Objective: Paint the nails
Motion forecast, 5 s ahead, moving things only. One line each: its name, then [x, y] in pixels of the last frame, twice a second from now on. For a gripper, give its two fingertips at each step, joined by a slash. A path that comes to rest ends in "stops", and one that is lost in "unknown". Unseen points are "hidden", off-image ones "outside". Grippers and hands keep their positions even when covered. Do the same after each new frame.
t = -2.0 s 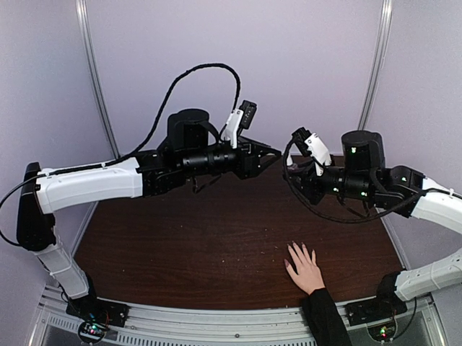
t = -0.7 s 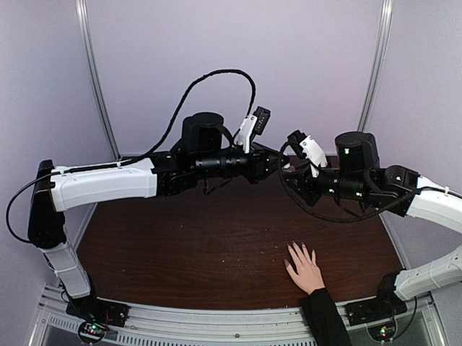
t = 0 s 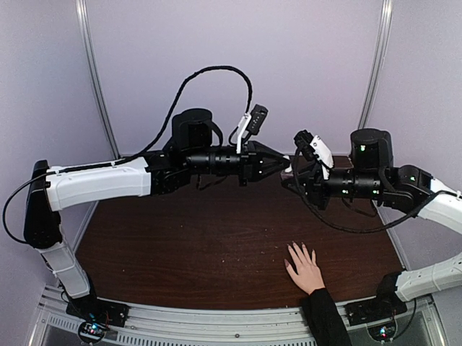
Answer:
nail polish bottle with white cap: [287, 172] [283, 182] [283, 175] [284, 166] [283, 166] [281, 168] [277, 170] [276, 171] [277, 170] [279, 173] [279, 183]
robot's left gripper: [288, 162]/[289, 165] [286, 177]/[284, 180] [270, 166]/[271, 178] [249, 153]/[259, 161] [248, 157]/[259, 164] [247, 165]/[257, 172] [266, 153]/[275, 159] [273, 161]/[278, 164] [275, 160]/[278, 162] [280, 165]/[281, 168] [283, 173]/[281, 177]
robot's right gripper: [282, 184]/[285, 179] [276, 202]/[276, 195] [274, 195]/[274, 187] [280, 176]/[284, 171] [279, 176]/[283, 172] [278, 179]/[282, 175] [272, 184]/[276, 180] [271, 183]/[275, 179] [271, 181]/[275, 177] [273, 188]/[276, 182] [272, 199]/[271, 192]

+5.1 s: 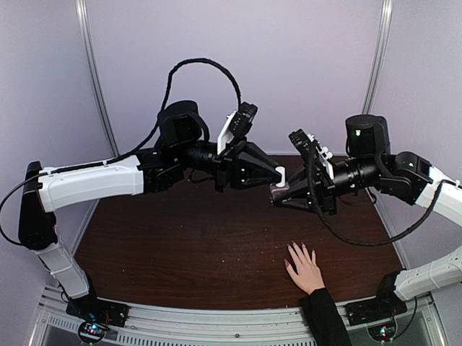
nail polish bottle with white cap: [279, 185] [280, 176] [279, 169] [276, 164] [274, 159] [275, 162] [278, 170] [281, 180] [279, 176] [277, 171] [277, 164]
robot's left gripper: [284, 175]/[281, 179] [279, 176]/[270, 187] [244, 142]/[246, 153] [260, 153]/[269, 163] [267, 145]/[276, 152] [275, 151]/[278, 154] [279, 157]/[281, 160] [287, 169]/[286, 174] [288, 177]/[284, 182] [279, 165]/[275, 176] [261, 145]/[269, 153]
robot's right gripper: [273, 202]/[271, 195] [271, 203]/[268, 196] [272, 179]/[273, 172] [271, 170]/[275, 166] [268, 173]/[272, 168] [268, 174]/[272, 169] [270, 181]/[273, 175] [274, 197]/[273, 190] [277, 206]/[273, 198] [270, 192]/[269, 184] [274, 169]/[278, 164]

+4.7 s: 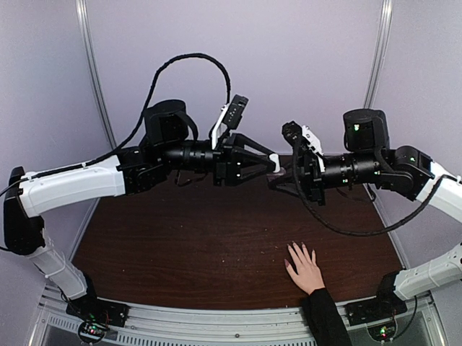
nail polish bottle with white cap: [276, 170] [278, 161] [279, 155] [279, 157] [280, 166] [282, 176] [282, 176] [285, 162] [283, 151] [280, 152] [278, 154]
robot's left gripper: [273, 155]/[274, 165] [264, 147]/[273, 154] [273, 145]/[282, 150] [278, 146]/[281, 149] [283, 153]/[285, 156] [286, 169]/[284, 173] [283, 169]/[278, 176] [257, 148]/[255, 162] [252, 140]/[260, 152] [270, 140]/[280, 148] [281, 142]/[284, 144]
robot's right gripper: [269, 185]/[270, 178] [275, 167]/[280, 161] [273, 169]/[277, 164] [273, 170]/[277, 165] [274, 179]/[276, 173] [275, 198]/[273, 190] [273, 201]/[269, 194] [276, 179]/[275, 171] [277, 164]/[280, 158] [274, 164]/[279, 159] [272, 165]/[277, 160]

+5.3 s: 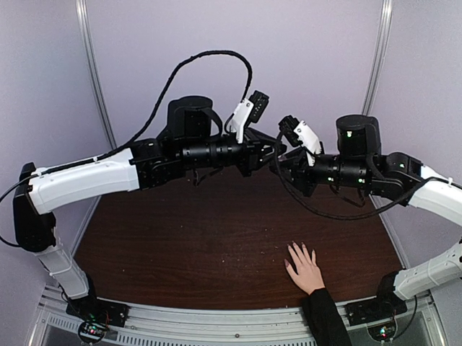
nail polish bottle with white cap: [277, 156] [278, 164] [276, 176] [274, 177] [277, 159] [281, 149] [280, 150] [280, 151] [282, 160] [282, 172] [279, 175]
robot's left gripper: [281, 146]/[284, 149] [286, 154]/[287, 158] [286, 166]/[284, 170] [283, 166]/[279, 174] [263, 139]/[268, 148] [266, 141]/[275, 149] [273, 143]/[280, 148] [278, 147]/[281, 149] [283, 157]/[284, 160] [285, 165]/[284, 169] [284, 167]/[282, 173]
robot's right gripper: [271, 168]/[275, 162] [270, 178]/[272, 172] [269, 193]/[266, 185] [267, 195]/[264, 187] [271, 171]/[273, 164] [276, 160]/[280, 154] [272, 163]/[277, 157] [274, 164]/[278, 158] [275, 176]/[277, 170] [274, 189]/[273, 182] [273, 194]/[270, 187]

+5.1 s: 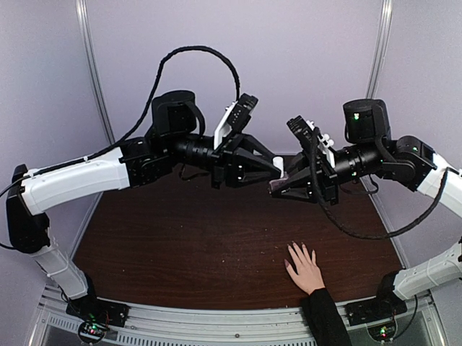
nail polish bottle with white cap: [278, 176] [276, 169] [269, 177] [266, 180] [262, 181] [251, 184] [231, 193] [219, 208] [220, 216] stops
robot's left gripper: [282, 165]/[279, 173] [250, 149]/[254, 167] [263, 166]/[266, 181] [267, 170]/[268, 178] [266, 174]/[267, 178] [247, 168]/[249, 171] [226, 183]/[229, 185] [218, 201]/[221, 202] [219, 208]/[222, 210] [219, 210]/[222, 212] [214, 211]/[225, 217]
robot's right gripper: [272, 194]/[269, 186] [270, 186]/[270, 179] [263, 192]/[264, 186] [261, 197]/[262, 190] [261, 202]/[262, 187] [270, 208]/[278, 180] [283, 201]/[294, 175] stops

